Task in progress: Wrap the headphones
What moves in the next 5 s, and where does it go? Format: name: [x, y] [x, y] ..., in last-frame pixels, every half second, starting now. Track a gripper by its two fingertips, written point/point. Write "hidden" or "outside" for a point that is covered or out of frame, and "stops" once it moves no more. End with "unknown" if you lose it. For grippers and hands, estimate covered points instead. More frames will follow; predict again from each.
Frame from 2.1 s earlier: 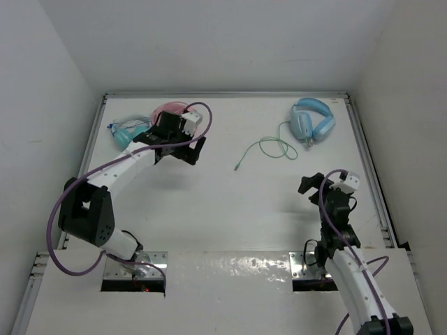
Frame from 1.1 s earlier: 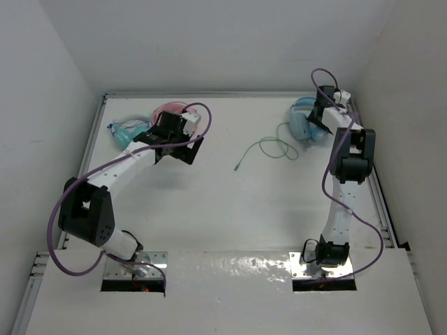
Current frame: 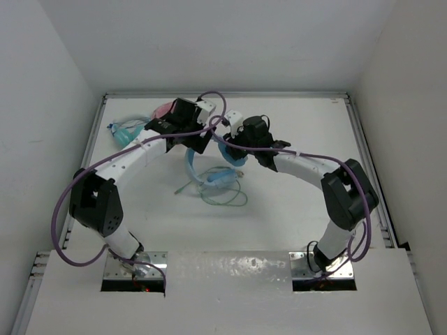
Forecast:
light blue headphones: [216, 162] [213, 161] [203, 146] [195, 100] [192, 90] [197, 111] [206, 136] [223, 142] [230, 135] [231, 161] [226, 180]
green headphone cable: [217, 187] [217, 187] [215, 186] [208, 168] [207, 166] [208, 171] [211, 177] [227, 173] [242, 164] [247, 160] [241, 160]
robot's left gripper: [185, 134]/[204, 146] [193, 140]/[197, 142] [179, 133]/[181, 134] [166, 90]/[169, 90] [162, 79]/[165, 79] [165, 98]/[167, 99] [187, 125]/[189, 126] [193, 122]/[196, 124] [207, 118]/[210, 120] [209, 146]/[210, 148] [217, 160]/[218, 163]
robot's right gripper: [227, 149]/[233, 144] [227, 147]/[232, 142] [238, 133]/[261, 116] [230, 166]/[246, 147] [216, 158]/[232, 145] [222, 163]/[223, 163] [231, 143]/[232, 142] [259, 118]/[260, 118] [276, 115]/[277, 115] [278, 100]/[281, 97] [261, 120]/[273, 111]

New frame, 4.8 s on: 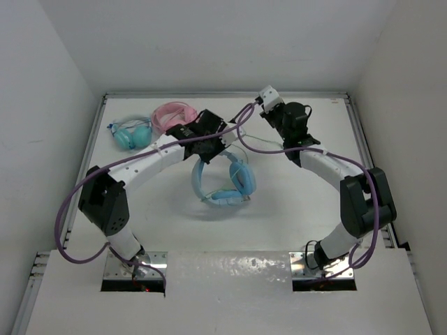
light blue headphones: [224, 179] [228, 182] [229, 180] [224, 178] [225, 174] [228, 174] [227, 171] [228, 173] [232, 173] [227, 143] [231, 124]
green headphone cable: [242, 160] [241, 160] [239, 160] [236, 160] [240, 158] [244, 158] [243, 154] [242, 154] [242, 156] [242, 139] [238, 124]
robot's left gripper: [213, 154]/[214, 157] [218, 161]/[220, 163] [217, 156]/[219, 158] [212, 155]/[214, 157] [212, 150]/[214, 152] [214, 155]/[216, 157] [202, 156]/[210, 165] [206, 158]/[208, 160] [216, 158]/[217, 159] [209, 129]/[210, 131] [212, 101]/[214, 102]
robot's right gripper: [270, 105]/[270, 104] [264, 131]/[287, 119] [251, 166]/[271, 150] [241, 177]/[255, 163] [241, 179]/[257, 163] [245, 177]/[252, 173] [250, 169]/[259, 165] [242, 172]/[261, 159] [273, 139]/[296, 128] [265, 162]/[284, 145] [243, 169]/[257, 155]

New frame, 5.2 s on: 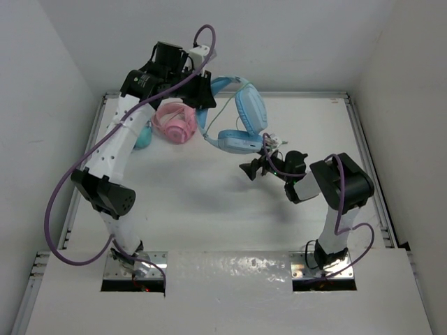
light blue headphones: [233, 117] [233, 122] [231, 134] [232, 147] [232, 158] [233, 144] [237, 119] [239, 101] [239, 98] stops
green headphone cable: [237, 118] [237, 123] [235, 135] [238, 133] [244, 128] [242, 125] [231, 117] [230, 103] stops
robot's left gripper: [214, 103]/[216, 104] [214, 112]/[216, 113] [214, 123]/[215, 124] [216, 128]/[218, 129] [215, 139]/[217, 141] [215, 135]/[217, 137] [216, 97]/[218, 99] [212, 82]/[214, 83] stops
robot's right gripper: [240, 164]/[255, 151] [255, 154]/[273, 141] [247, 144]/[261, 127] [244, 130]/[245, 129] [269, 92]/[270, 92] [262, 104]/[263, 103] [236, 130]/[250, 121] [237, 154]/[249, 142] [231, 149]/[244, 132] [243, 153]/[256, 137] [231, 166]/[242, 149]

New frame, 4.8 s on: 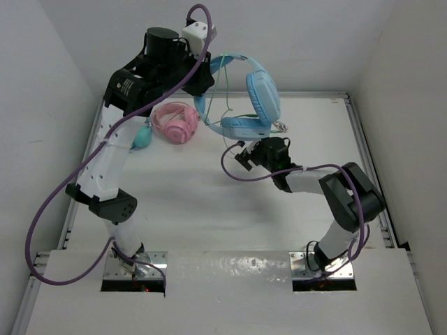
light blue headphones: [240, 98] [240, 97] [230, 82] [212, 93] [199, 132] [189, 171] [193, 181] [204, 183] [226, 160] [213, 87] [195, 79]
green headphone cable: [228, 103] [227, 99] [213, 104] [207, 113] [225, 134] [248, 155] [251, 151] [254, 151] [252, 139] [217, 95] [190, 98]
robot's left gripper: [211, 79]/[214, 81] [212, 79]/[214, 80] [202, 73]/[205, 74] [180, 74]/[183, 75] [178, 116]/[179, 118] [172, 146]/[174, 148] [180, 156]/[182, 158] [197, 157]/[198, 160] [222, 136]/[223, 138] [204, 73]/[205, 73] [171, 73]/[173, 73]
robot's right gripper: [240, 155]/[254, 138] [226, 152]/[232, 143] [231, 179]/[231, 179] [241, 186]/[241, 185] [304, 141]/[305, 141] [334, 135]/[334, 135] [336, 127]/[337, 127] [333, 131]/[334, 131] [318, 141]/[319, 141] [270, 159]/[271, 158] [230, 166]/[231, 166]

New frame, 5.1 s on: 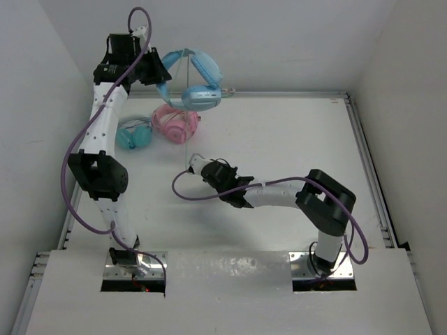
light blue headphones: [191, 81] [196, 106] [206, 143] [215, 152] [225, 160] [230, 155] [230, 147] [228, 142] [225, 136] stops
green headphone cable: [184, 101] [185, 113] [201, 136] [218, 142] [232, 149] [225, 144] [224, 138] [221, 134] [220, 128] stops
robot's left gripper: [166, 76]/[169, 76] [170, 96]/[173, 96] [185, 122]/[187, 124] [197, 134]/[199, 136] [211, 140]/[212, 142] [217, 138]/[219, 139] [216, 130]/[217, 131] [211, 126]/[213, 127] [204, 120]/[206, 121] stops
robot's right gripper: [224, 166]/[224, 166] [200, 159]/[201, 158] [233, 127]/[233, 127] [261, 113]/[261, 112] [252, 131]/[253, 130] [238, 142]/[239, 141] [232, 153]/[243, 145] [247, 156]/[264, 146] [270, 150]/[294, 142] [237, 145]/[258, 126] [232, 136]/[251, 119]

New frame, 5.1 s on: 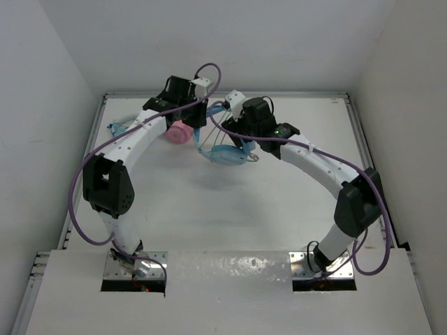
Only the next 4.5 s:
light blue headphones: [225, 135] [233, 131] [249, 125] [279, 124] [297, 129] [307, 131] [313, 129] stops
green headphone cable: [219, 128] [227, 126] [242, 122] [274, 119] [293, 122] [302, 123] [309, 121] [313, 122] stops
robot's left gripper: [204, 122]/[206, 123] [201, 115]/[213, 121] [197, 105]/[218, 114] [197, 105]/[218, 115] [198, 107]/[218, 117] [198, 108]/[218, 118] [198, 110]/[218, 120] [196, 111]/[216, 122] [180, 120]/[200, 134] [172, 146]/[192, 158]
robot's right gripper: [234, 135]/[249, 121] [245, 129]/[253, 124] [265, 122]/[274, 119] [296, 123]/[306, 123] [313, 130]/[322, 131] [319, 133]/[328, 134] [325, 133]/[344, 135] [328, 141]/[351, 148] [336, 153]/[357, 169] [332, 178]/[350, 196]

